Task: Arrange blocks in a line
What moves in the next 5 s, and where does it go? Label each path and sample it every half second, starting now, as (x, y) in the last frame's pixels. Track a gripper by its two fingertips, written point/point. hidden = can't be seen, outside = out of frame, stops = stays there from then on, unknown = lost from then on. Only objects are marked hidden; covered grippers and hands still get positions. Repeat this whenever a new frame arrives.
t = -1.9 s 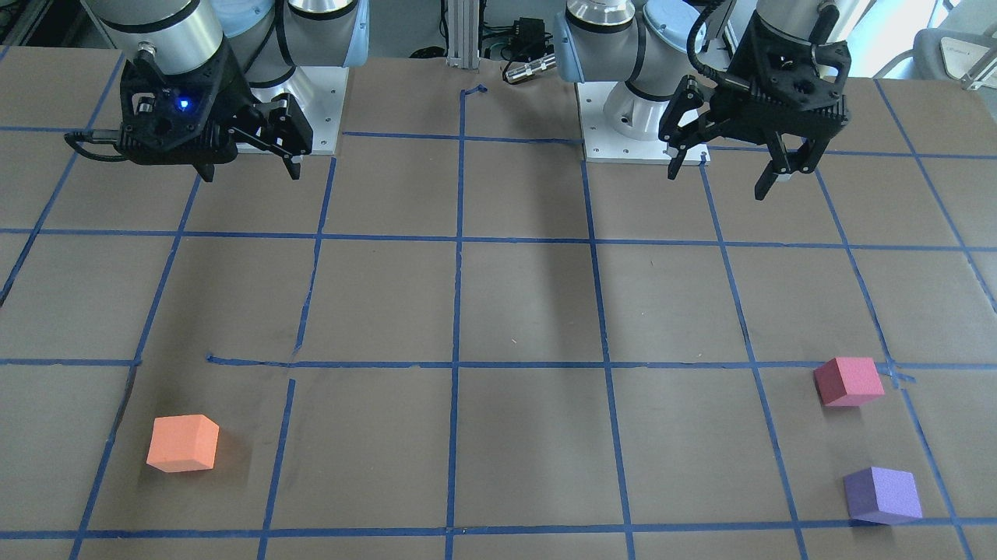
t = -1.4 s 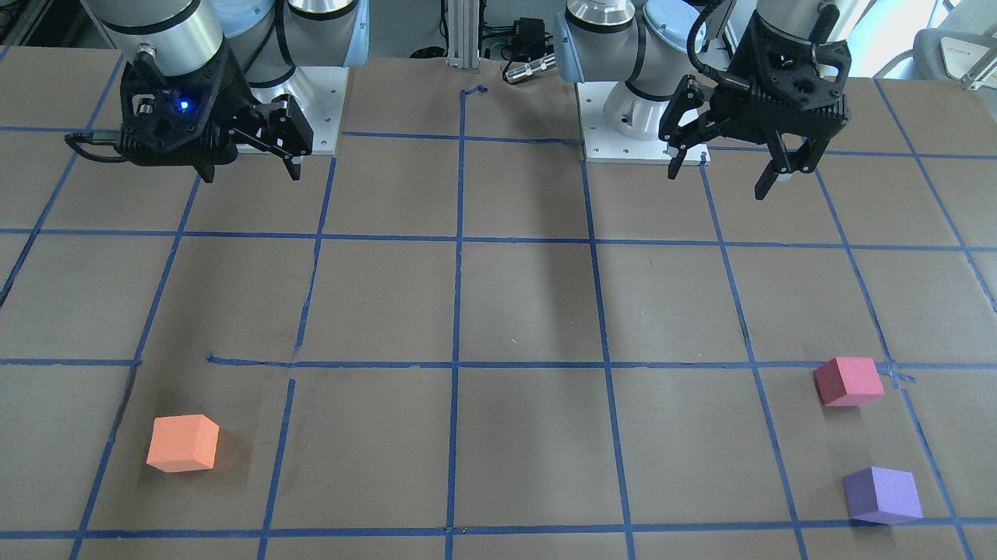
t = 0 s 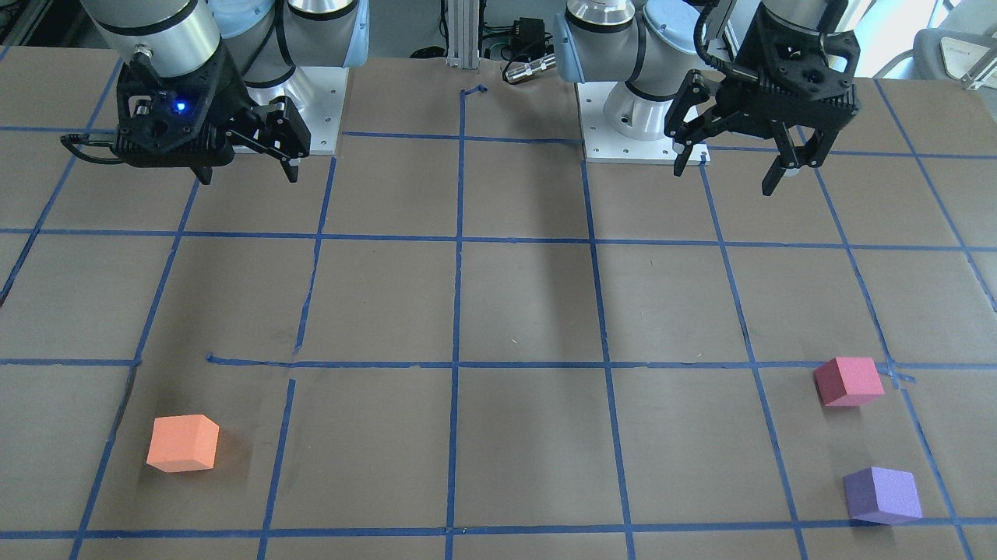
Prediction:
orange block: (184, 443) (184, 443) (184, 443) (184, 443) (184, 443) (184, 443) (184, 443) (184, 443) (202, 443) (264, 441) (355, 437)
robot's left gripper: (760, 191)/(680, 174) (773, 190)/(691, 172) (776, 191)/(694, 172) (769, 197)/(688, 177) (762, 198)/(681, 180) (750, 195)/(670, 182) (736, 194)/(658, 184) (727, 183)/(650, 174) stops
robot's right gripper: (291, 176)/(212, 178) (280, 185)/(200, 188) (250, 226)/(166, 241) (196, 300)/(117, 325) (170, 408)/(92, 430) (178, 432)/(102, 448) (198, 438)/(128, 455) (211, 442)/(145, 459) (209, 448)/(163, 458) (253, 449)/(208, 455) (392, 437)/(349, 436)

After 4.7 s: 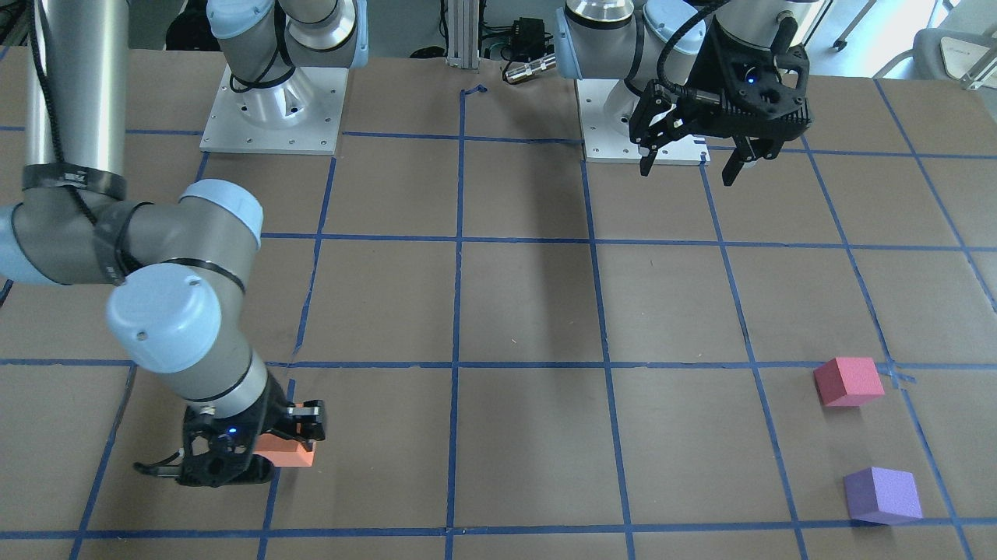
orange block: (285, 440) (393, 435) (466, 430) (477, 426) (488, 422) (489, 422) (489, 422) (490, 422) (493, 423) (495, 424) (501, 422)
robot's left gripper: (721, 182)/(646, 173) (725, 180)/(649, 172) (723, 180)/(648, 172) (721, 180)/(646, 171) (724, 183)/(648, 174) (723, 200)/(649, 192) (674, 260)/(603, 249) (598, 346)/(532, 338) (540, 412)/(478, 406) (522, 437)/(464, 431) (528, 455)/(486, 451)
robot's right gripper: (306, 445)/(260, 448) (429, 434)/(387, 432) (490, 432)/(450, 428) (505, 430)/(467, 427) (517, 427)/(459, 422) (512, 409)/(447, 404) (402, 358)/(324, 360) (257, 322)/(167, 321) (245, 279)/(159, 274) (256, 255)/(173, 250) (266, 242)/(183, 240)

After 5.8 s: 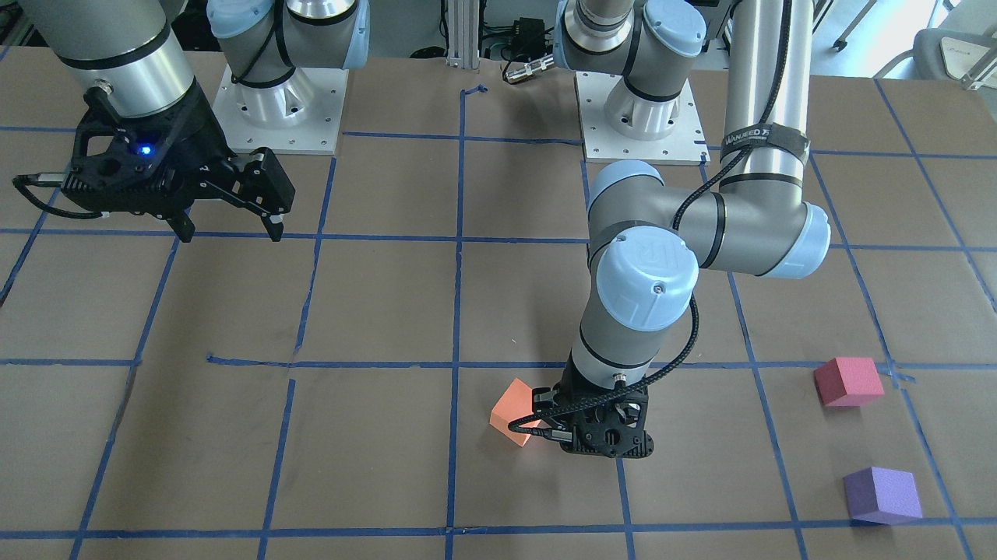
orange block: (517, 412) (517, 412) (519, 412) (522, 411) (526, 411) (541, 407) (669, 301) (745, 224) (744, 188) (743, 179) (743, 179)
robot's left gripper: (570, 437)/(570, 437) (550, 432)/(529, 436) (557, 406)/(508, 435) (558, 399)/(513, 433) (554, 413)/(524, 429) (563, 416)/(532, 430) (676, 425)/(645, 429) (803, 432)/(803, 432) (817, 430)/(817, 430) (812, 388)/(812, 388) (838, 297)/(801, 297)
robot's right gripper: (276, 235)/(194, 235) (275, 223)/(194, 222) (261, 220)/(178, 216) (270, 212)/(188, 209) stops

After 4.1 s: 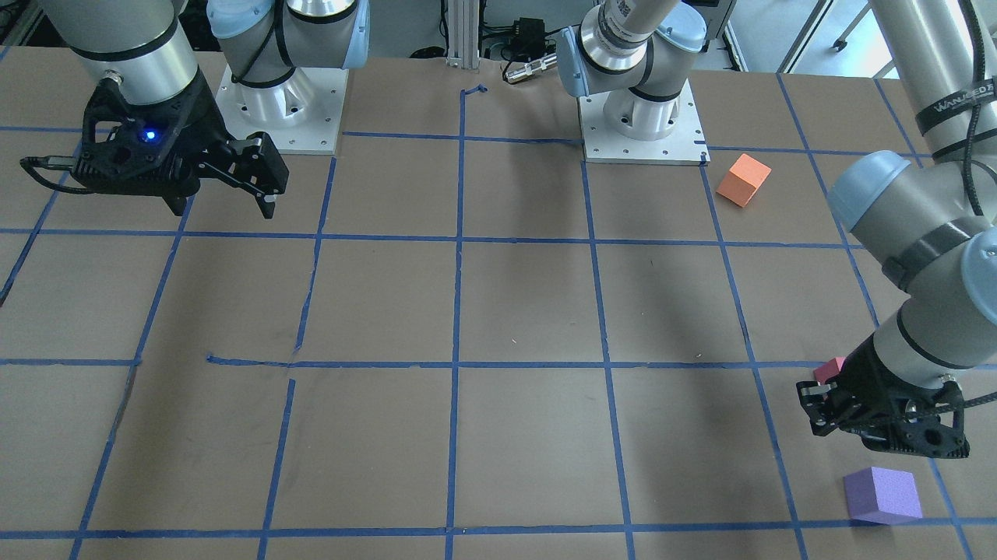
robot's left gripper: (817, 428)/(817, 428) (813, 362)/(812, 362) (843, 280)/(802, 280) (828, 238)/(799, 242) (827, 206)/(797, 217) (849, 179)/(811, 200) (814, 181)/(785, 200) (792, 175)/(766, 195) (781, 174)/(758, 193) (766, 178)/(746, 196) (765, 178)/(746, 195)

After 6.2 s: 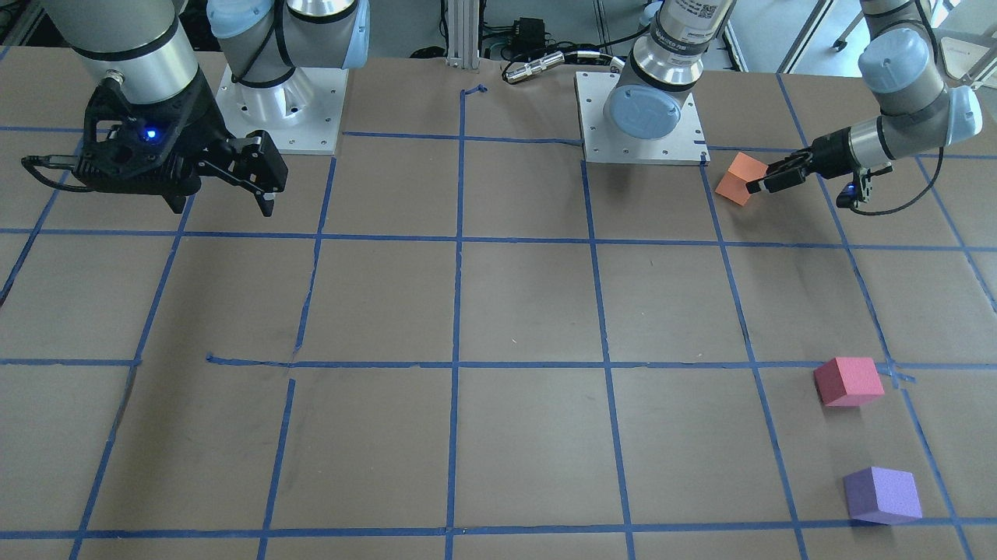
orange block: (742, 179) (742, 179) (742, 179) (742, 179) (741, 179) (735, 178) (729, 178) (726, 177) (737, 177) (815, 225) (892, 273)
robot's left gripper: (763, 173)/(746, 189) (758, 170)/(742, 186) (758, 173)/(743, 189) (759, 175)/(744, 190) (760, 176)/(745, 190) (760, 176)/(745, 190) (754, 178)/(740, 191) (731, 185)/(723, 191) (770, 178)/(761, 184) (875, 182)/(861, 185) (940, 269)/(912, 267)

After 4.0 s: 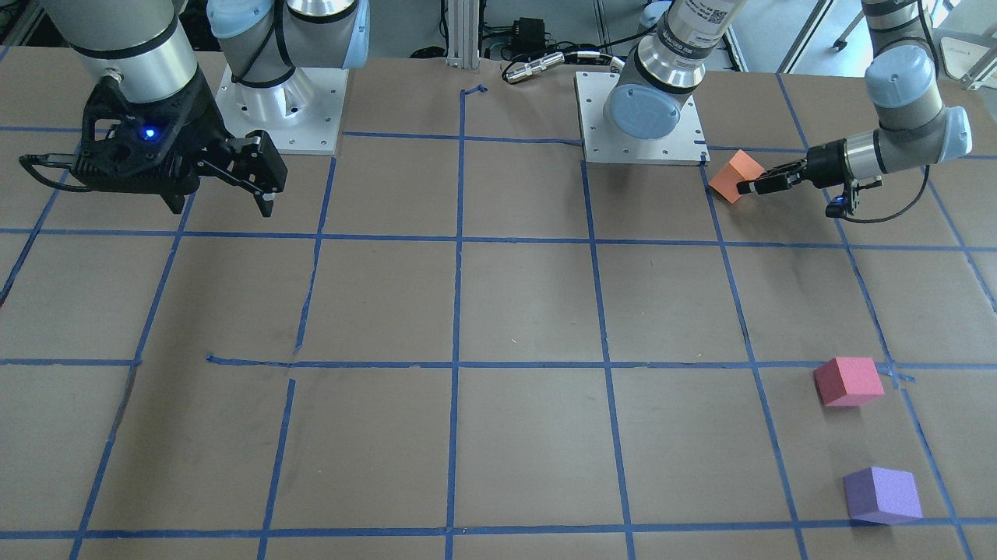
orange block: (735, 176) (813, 224) (890, 271) (931, 335) (938, 413) (934, 447) (921, 451) (908, 449) (890, 442) (876, 436) (871, 429)
robot's left gripper: (768, 179)/(759, 185) (873, 181)/(859, 184) (940, 267)/(911, 265) (953, 360)/(918, 351) (965, 443)/(926, 430) (955, 468)/(918, 456) (947, 467)/(913, 458) (931, 461)/(899, 454) (908, 454)/(878, 447) (899, 450)/(869, 443) (896, 448)/(867, 442)

